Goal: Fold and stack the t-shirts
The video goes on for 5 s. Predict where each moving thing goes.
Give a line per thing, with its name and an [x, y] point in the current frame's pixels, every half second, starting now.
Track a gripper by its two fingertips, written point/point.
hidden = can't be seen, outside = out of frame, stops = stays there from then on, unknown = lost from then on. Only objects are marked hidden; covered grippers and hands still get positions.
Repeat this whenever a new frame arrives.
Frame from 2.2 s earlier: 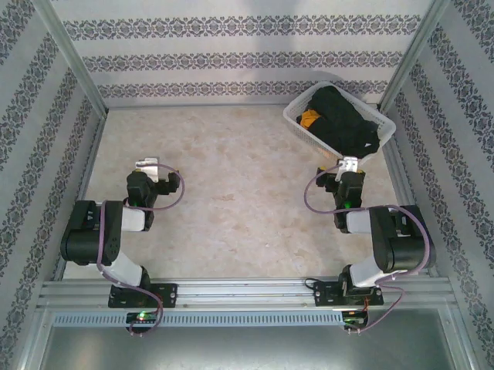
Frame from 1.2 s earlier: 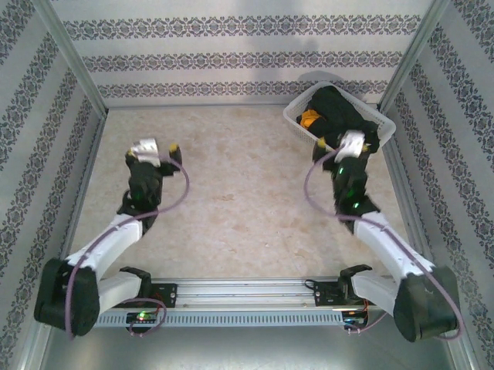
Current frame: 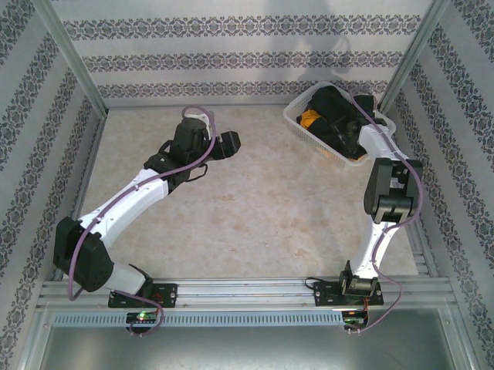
black t-shirt: [340, 121] [335, 112] [312, 112] [238, 175] [233, 176] [229, 176] [229, 176] [230, 175] [214, 176] [208, 177] [206, 177]
white plastic laundry basket: [339, 124] [339, 124] [339, 124] [339, 124] [339, 124] [339, 124] [348, 124] [358, 123] [363, 123] stops
orange t-shirt: [333, 131] [333, 131] [333, 129] [333, 129] [333, 129] [333, 129] [342, 128] [352, 128] [356, 128] stops
robot's left gripper: [218, 142]/[238, 138] [219, 136]/[233, 133] [192, 136]/[208, 132] [162, 158]/[182, 151] [184, 204]/[205, 196] [193, 217]/[208, 205] [188, 210]/[200, 198] [203, 208]/[205, 205] [166, 193]/[166, 192] [165, 201]/[165, 201] [165, 198]/[165, 197]
robot's right gripper: [337, 128]/[345, 140] [357, 89]/[358, 89] [296, 46]/[297, 46] [187, 133]/[205, 133] [293, 131]/[309, 138] [280, 128]/[288, 133] [301, 115]/[306, 121] [292, 121]/[304, 130] [298, 161]/[311, 171] [287, 175]/[301, 187] [291, 186]/[295, 189]

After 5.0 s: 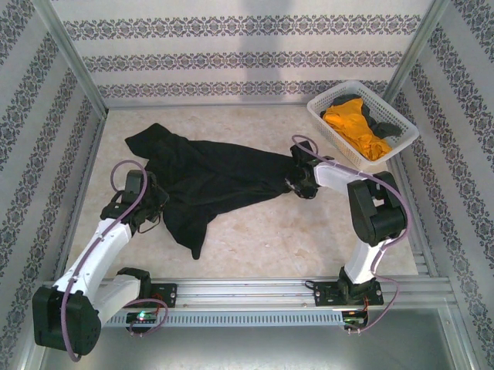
black t-shirt: [206, 177] [229, 161] [229, 163] [223, 170] [217, 177] [216, 179] stops
robot's left gripper: [165, 198]/[165, 197] [147, 152]/[148, 152] [104, 125]/[104, 124] [139, 126]/[146, 114] [124, 185]/[134, 172] [124, 205]/[131, 193] [132, 198]/[135, 193] [130, 189]/[131, 189] [131, 190]/[131, 190] [135, 181]/[135, 180] [123, 174]/[124, 174]
robot's right gripper: [292, 186]/[295, 189] [308, 130]/[308, 130] [340, 111]/[341, 111] [301, 90]/[310, 99] [296, 145]/[307, 153] [296, 180]/[307, 188] [296, 182]/[307, 190] [305, 201]/[314, 209] [301, 212]/[308, 219] [305, 184]/[306, 185] [319, 149]/[320, 149]

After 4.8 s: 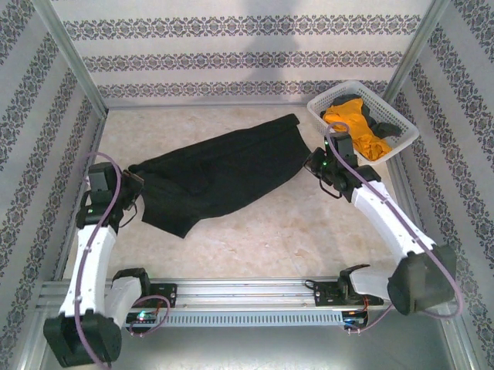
black t-shirt: [216, 174] [208, 183] [228, 161] [202, 112] [210, 133] [214, 143] [214, 144] [214, 144] [214, 144] [215, 147] [216, 153]
robot's left gripper: [139, 180]/[139, 180] [95, 145]/[95, 145] [106, 107]/[106, 107] [73, 67]/[73, 67] [133, 206]/[142, 189] [161, 215]/[170, 204] [166, 194]/[177, 187] [172, 195]/[181, 188] [173, 218]/[183, 210] [171, 217]/[179, 209] [171, 210]/[171, 209]
robot's right gripper: [310, 160]/[311, 160] [340, 119]/[341, 119] [317, 74]/[317, 74] [348, 45]/[348, 45] [318, 168]/[327, 177] [308, 171]/[317, 178] [299, 158]/[307, 165] [298, 162]/[306, 168] [299, 170]/[308, 176] [302, 162]/[311, 167] [308, 166]/[310, 167]

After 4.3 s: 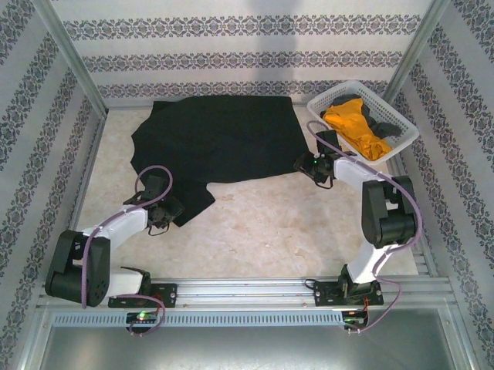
black t-shirt: [214, 144] [216, 151] [218, 157] [220, 164] [223, 174] [227, 174] [229, 165] [229, 160] stops
robot's left gripper: [171, 217]/[180, 209] [176, 210]/[176, 210] [166, 214]/[166, 214] [157, 228]/[157, 228] [152, 232]/[152, 232] [153, 226]/[154, 226] [158, 177]/[158, 176] [158, 155]/[158, 155] [164, 151]/[167, 148] [138, 189]/[148, 178] [144, 197]/[150, 189]
robot's right gripper: [299, 166]/[308, 172] [305, 162]/[313, 167] [311, 172]/[312, 172] [318, 202]/[319, 202] [320, 221]/[321, 222] [321, 224]/[322, 224] [321, 194]/[322, 194] [316, 175]/[316, 176] [319, 170]/[320, 171] [319, 174]/[330, 183] [316, 191]/[326, 200]

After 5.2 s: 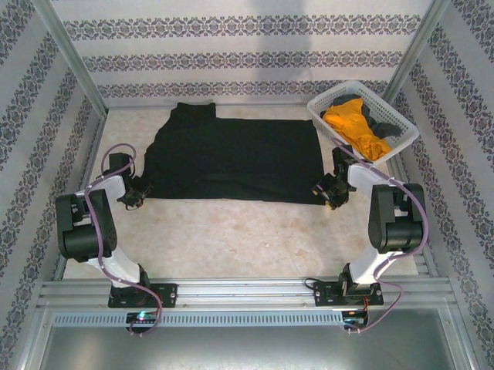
black t-shirt: [229, 158] [227, 150] [224, 141] [225, 162] [227, 191] [229, 195] [229, 195] [229, 194] [230, 190] stops
robot's left gripper: [144, 197]/[150, 189] [146, 188]/[147, 187] [128, 140]/[128, 139] [134, 215]/[135, 214] [131, 238]/[133, 235] [120, 231]/[126, 217] [152, 203]/[159, 193] [162, 197]/[167, 191] [163, 193]/[167, 189] [163, 191]/[167, 186] [161, 177]/[168, 169]
robot's right gripper: [317, 193]/[326, 202] [320, 190]/[320, 190] [326, 145]/[326, 145] [327, 205]/[327, 205] [332, 225]/[332, 225] [336, 214]/[345, 222] [322, 205]/[329, 210] [327, 205]/[328, 206] [332, 197]/[332, 197] [334, 189]/[334, 190] [324, 179]/[330, 184]

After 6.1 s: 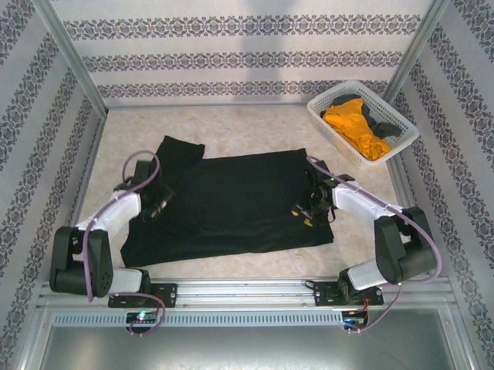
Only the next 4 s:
robot's left gripper: [162, 205]/[170, 195] [153, 145]/[161, 137] [160, 130]/[169, 123] [164, 135]/[168, 132] [168, 142]/[169, 142] [166, 158]/[167, 158] [167, 152]/[167, 151] [165, 147]/[165, 146] [156, 153]/[156, 153]
robot's right gripper: [296, 213]/[305, 219] [287, 146]/[298, 151] [289, 141]/[299, 147] [293, 143]/[303, 149] [302, 144]/[312, 150] [298, 143]/[307, 149] [299, 145]/[306, 149] [304, 148]/[305, 148] [308, 144]/[309, 144]

